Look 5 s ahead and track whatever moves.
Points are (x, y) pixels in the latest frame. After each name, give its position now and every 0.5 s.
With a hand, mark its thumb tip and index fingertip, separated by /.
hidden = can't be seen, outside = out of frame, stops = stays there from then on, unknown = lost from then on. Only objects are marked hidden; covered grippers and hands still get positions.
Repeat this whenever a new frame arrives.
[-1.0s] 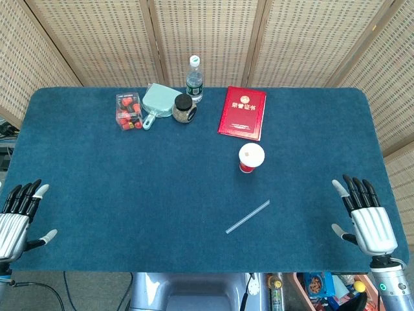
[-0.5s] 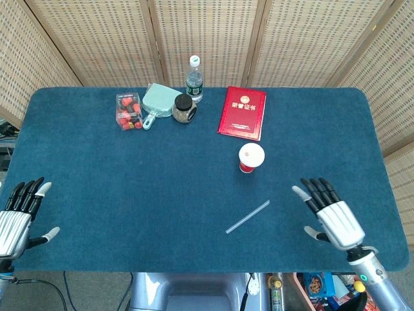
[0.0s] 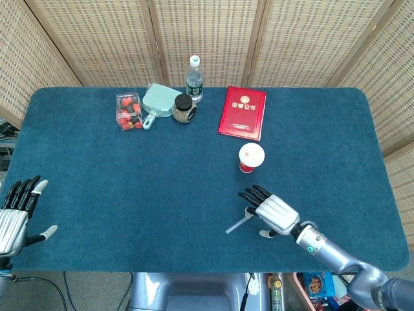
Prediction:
clear plastic straw: (248, 217) (248, 217) (248, 217) (248, 217) (248, 218) (243, 220) (246, 188) (245, 155) (227, 131) (226, 133) (230, 135)
right robot hand: (260, 232)/(247, 216) (239, 227)/(232, 218) (239, 228)/(232, 220) (240, 230)/(235, 224) (237, 229)/(235, 226) (230, 229)/(229, 226) (231, 193)/(231, 189) (233, 151)/(234, 147) (219, 123)/(221, 120) (216, 126)/(218, 122) (220, 128)/(222, 124)

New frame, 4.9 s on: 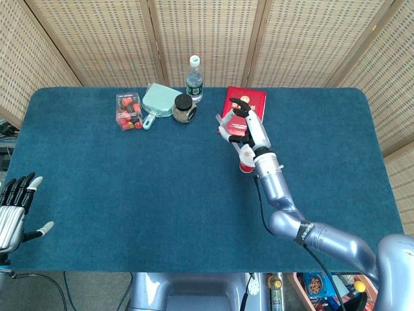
clear plastic straw: (229, 135) (232, 135) (232, 135) (235, 137) (235, 136) (236, 136) (238, 135) (240, 138) (242, 143) (244, 148) (245, 155)
right robot hand: (219, 128)/(221, 124) (221, 128)/(223, 124) (223, 128)/(224, 124) (225, 129)/(227, 126) (226, 128)/(228, 125) (227, 127)/(229, 124) (229, 126)/(231, 123) (232, 129)/(234, 126) (234, 134)/(236, 131) (236, 139)/(237, 134) (235, 143)/(235, 128)

